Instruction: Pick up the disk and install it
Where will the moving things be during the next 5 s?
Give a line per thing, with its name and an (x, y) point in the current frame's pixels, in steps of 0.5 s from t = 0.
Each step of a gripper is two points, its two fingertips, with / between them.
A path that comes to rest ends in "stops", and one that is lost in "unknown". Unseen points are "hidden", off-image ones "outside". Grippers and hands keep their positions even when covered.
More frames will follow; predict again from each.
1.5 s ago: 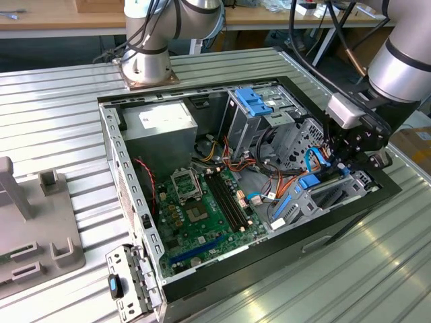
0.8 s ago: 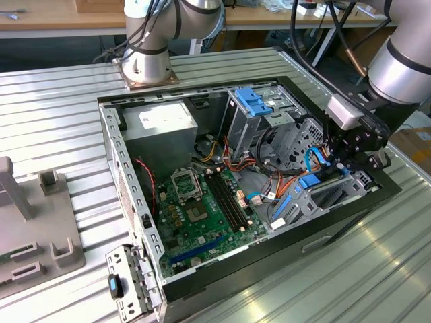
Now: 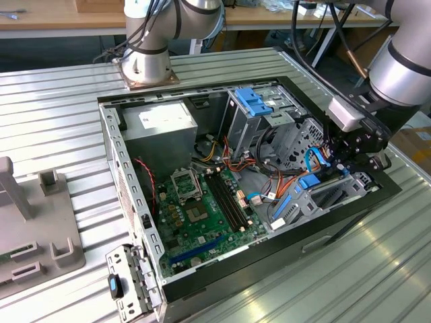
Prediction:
gripper: (330, 167)/(332, 169) (329, 168)/(332, 171) (329, 168)/(331, 171) (327, 167)/(332, 173) (332, 161)/(337, 167) (339, 153)/(345, 159) (342, 148)/(348, 155) (338, 147)/(344, 154) (335, 145)/(341, 151) stops

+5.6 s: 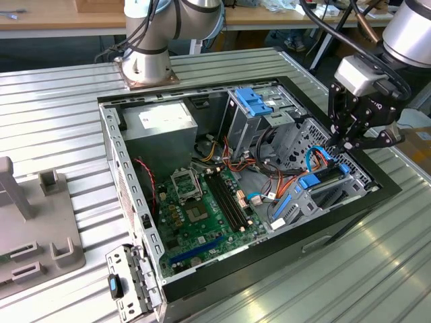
gripper: (335, 144)/(340, 151) (335, 145)/(341, 151) (340, 151)/(346, 157) (340, 152)/(346, 159) (334, 150)/(347, 165) (331, 155)/(343, 170) (330, 155)/(343, 170) (334, 160)/(339, 165) (336, 162)/(337, 162) (335, 161)/(338, 164) (331, 156)/(341, 167)

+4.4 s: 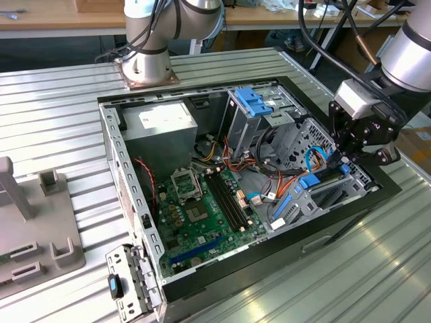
gripper: (335, 161)/(337, 163) (332, 157)/(341, 167) (330, 155)/(340, 166) (328, 152)/(338, 164) (327, 150)/(336, 162) (327, 150)/(336, 162) (330, 155)/(332, 157) (330, 155)/(332, 158) (331, 159)/(334, 162) (330, 164)/(332, 167) (329, 164)/(331, 167)

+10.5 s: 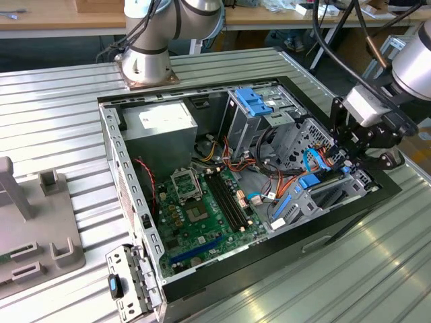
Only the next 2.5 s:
gripper: (332, 156)/(340, 165) (331, 154)/(339, 164) (325, 151)/(331, 160) (326, 153)/(333, 162) stops

